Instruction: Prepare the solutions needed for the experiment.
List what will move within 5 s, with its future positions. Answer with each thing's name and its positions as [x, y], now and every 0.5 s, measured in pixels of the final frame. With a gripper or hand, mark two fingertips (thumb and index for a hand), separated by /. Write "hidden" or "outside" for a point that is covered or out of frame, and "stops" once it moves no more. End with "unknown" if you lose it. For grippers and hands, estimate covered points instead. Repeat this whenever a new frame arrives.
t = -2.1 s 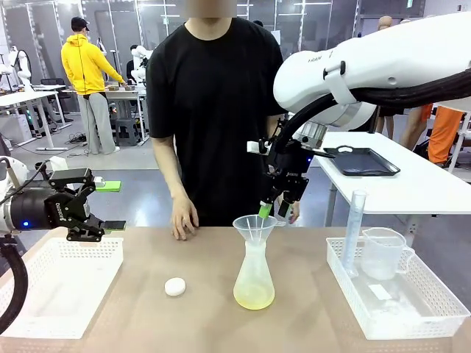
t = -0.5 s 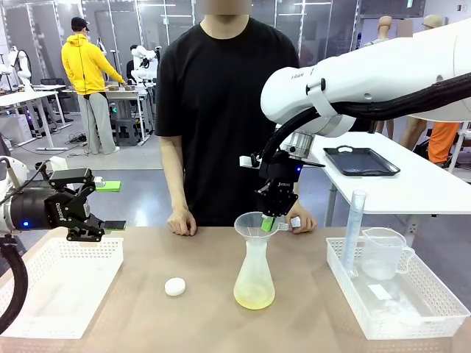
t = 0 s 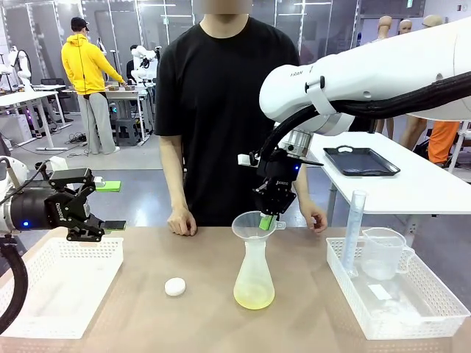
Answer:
translucent plastic funnel: [255, 229] [252, 223] [258, 212] [261, 195] [293, 192] [333, 193] [371, 195] [394, 201] [393, 205] [390, 228] [387, 250]
conical flask with yellow liquid: [255, 278] [255, 278] [255, 278] [255, 278] [255, 278] [255, 278] [255, 278] [255, 278] [253, 276] [243, 267] [234, 257]
hand on the left: [194, 234]/[187, 233] [194, 234]/[187, 233] [194, 234]/[187, 233] [194, 234]/[187, 233] [194, 234]/[187, 233] [194, 234]/[187, 233] [193, 234]/[187, 233] [193, 233]/[186, 232] [192, 236]/[186, 236] [190, 249]/[184, 253] [189, 262]/[182, 270]
hand on the right: [311, 225]/[316, 230] [293, 229]/[298, 232] [291, 229]/[297, 233] [291, 229]/[297, 233] [291, 229]/[296, 233] [290, 229]/[296, 233] [282, 230]/[292, 236] [248, 235]/[275, 249] [243, 245]/[260, 257] [238, 234]/[248, 247] [234, 222]/[235, 238]
robot's right gripper: [265, 229]/[264, 229] [262, 223]/[261, 223] [268, 211]/[267, 211] [271, 193]/[269, 193] [277, 181]/[276, 181] [322, 184]/[321, 184] [388, 199]/[386, 199] [407, 205]/[406, 204] [406, 210]/[404, 209] [403, 240]/[401, 239] [405, 262]/[403, 261]

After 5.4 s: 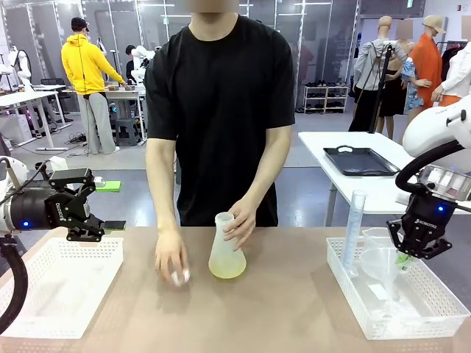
translucent plastic funnel: [384, 268] [391, 283] [394, 290] stops
conical flask with yellow liquid: [227, 249] [225, 255] [224, 257] [223, 259] [220, 262] [217, 265] [215, 272] [214, 279] stops
white screw cap: [180, 277] [210, 239] [224, 225] [222, 227] [219, 229] [216, 231] [213, 237] [212, 245] stops
hand on the left: [187, 273]/[180, 284] [216, 238]/[211, 247] [225, 213]/[220, 225] [222, 209]/[217, 225] [220, 215]/[214, 234] [219, 222]/[211, 242] [214, 227]/[207, 242] [207, 227]/[201, 233] [200, 218]/[195, 222] [201, 220]/[197, 224] [215, 218]/[210, 223]
hand on the right: [230, 213]/[225, 230] [229, 217]/[225, 236] [229, 221]/[225, 242] [237, 221]/[234, 240] [247, 219]/[246, 234] [258, 218]/[259, 228] [269, 218]/[271, 225] [277, 216]/[278, 222] [270, 209]/[271, 214] stops
robot's right gripper: [403, 270]/[397, 267] [407, 267]/[390, 260] [409, 268]/[389, 260] [409, 268]/[389, 260] [409, 268]/[389, 260] [409, 268]/[389, 260] [410, 265]/[390, 257] [402, 222]/[383, 215] [377, 191]/[358, 170] [367, 184]/[364, 145] [365, 193]/[363, 154]

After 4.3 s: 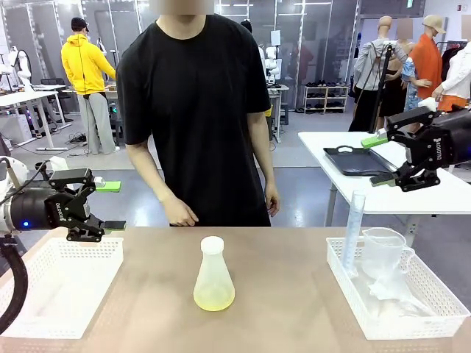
translucent plastic funnel: [394, 290] [394, 290] [394, 290] [394, 290] [394, 290] [394, 290] [390, 273] [373, 208] [364, 162] [366, 153] [368, 155]
white perforated basket: [394, 289] [394, 289] [394, 289] [394, 289] [394, 289] [394, 289] [389, 273] [365, 208] [355, 162] [359, 153] [362, 155]
clear graduated cylinder: [352, 234] [352, 234] [352, 234] [352, 234] [352, 234] [352, 234] [351, 221] [340, 172] [336, 136] [341, 131] [345, 134]
clear measuring cup with handle: [383, 253] [383, 253] [383, 253] [383, 253] [383, 253] [383, 253] [380, 241] [363, 189] [353, 149] [355, 143] [358, 144]
hand on the left: [197, 221]/[192, 224] [208, 219]/[203, 224] [226, 215]/[221, 221] [244, 212]/[239, 218] [302, 225]/[298, 234] [392, 275]/[390, 287] [410, 292]/[411, 305] [380, 220]/[379, 229] [365, 167]/[362, 175] [365, 155]/[362, 162] [370, 158]/[366, 164]
hand on the right: [268, 208]/[270, 214] [268, 210]/[269, 215] [274, 209]/[274, 215] [280, 209]/[280, 214] [301, 209]/[305, 215] [333, 218]/[344, 224] [341, 220]/[354, 227] [332, 178]/[345, 184] [329, 144]/[339, 147] [333, 136]/[341, 139] [337, 137]/[344, 140]
robot's left gripper: [121, 189]/[126, 223] [121, 189]/[126, 223] [121, 189]/[126, 223] [122, 190]/[127, 224] [155, 200]/[159, 216] [168, 213]/[167, 209] [169, 215]/[168, 210] [184, 226]/[185, 220] [190, 251]/[193, 236] [191, 256]/[195, 240] [192, 262]/[197, 244]
robot's right gripper: [370, 181]/[362, 147] [365, 192]/[364, 152] stops

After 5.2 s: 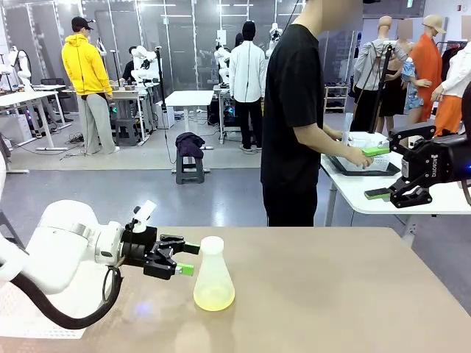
conical flask with yellow liquid: [214, 279] [214, 279] [214, 279] [214, 279] [214, 279] [213, 279] [213, 279] [212, 279] [201, 257] [183, 232] [128, 217]
white screw cap: [212, 245] [212, 245] [212, 245] [212, 245] [212, 245] [211, 244] [210, 243] [210, 242] [201, 219] [181, 195] [123, 180]
hand on the left: [372, 159]/[368, 165] [370, 181]/[376, 188] [370, 181]/[376, 188] [370, 175]/[374, 182] [369, 160]/[368, 167] [368, 165]/[367, 172] [366, 170]/[366, 177] [365, 175]/[366, 182] stops
hand on the right: [338, 138]/[345, 141] [329, 148]/[334, 146] [329, 147]/[334, 145] [328, 147]/[334, 145] outside outside outside outside outside outside outside
robot's left gripper: [195, 270]/[200, 250] [199, 273]/[204, 252] [209, 272]/[214, 251] [221, 272]/[227, 251] [228, 269]/[231, 256] [232, 262]/[232, 259] [233, 259]/[233, 257] [232, 257]/[233, 252] [227, 236]/[228, 232] [205, 210]/[205, 205] [155, 192]/[156, 187]

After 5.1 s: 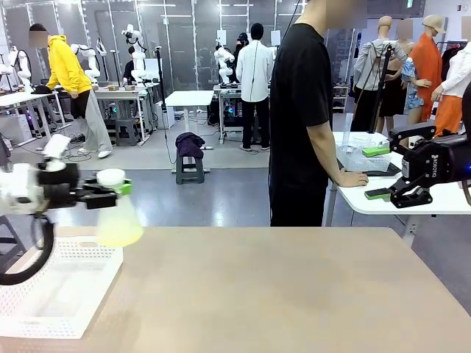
conical flask with yellow liquid: [117, 214] [59, 220] [40, 226] [47, 234] [56, 245] [59, 257] [60, 268] [60, 271] [65, 272] [71, 272] [71, 272]
white screw cap: [111, 177] [47, 184] [27, 191] [35, 199] [46, 210] [49, 222] [51, 233] [51, 237] [56, 238] [60, 239] [60, 239]
robot's left gripper: [139, 189]/[140, 185] [72, 191]/[71, 187] [56, 201]/[55, 197] [58, 202]/[57, 198] [75, 218]/[74, 214] [76, 237]/[77, 233] [77, 243]/[78, 238] [76, 248]/[78, 243] [78, 253]/[82, 241] stops

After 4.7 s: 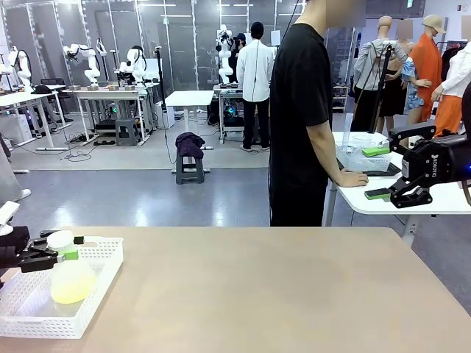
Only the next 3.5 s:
robot's left gripper: [77, 256]/[83, 240] [77, 256]/[83, 240] [77, 256]/[83, 240] [67, 261]/[76, 240] [38, 250]/[47, 230] [9, 209]/[25, 196] [53, 164]/[75, 182] [75, 149]/[94, 182]

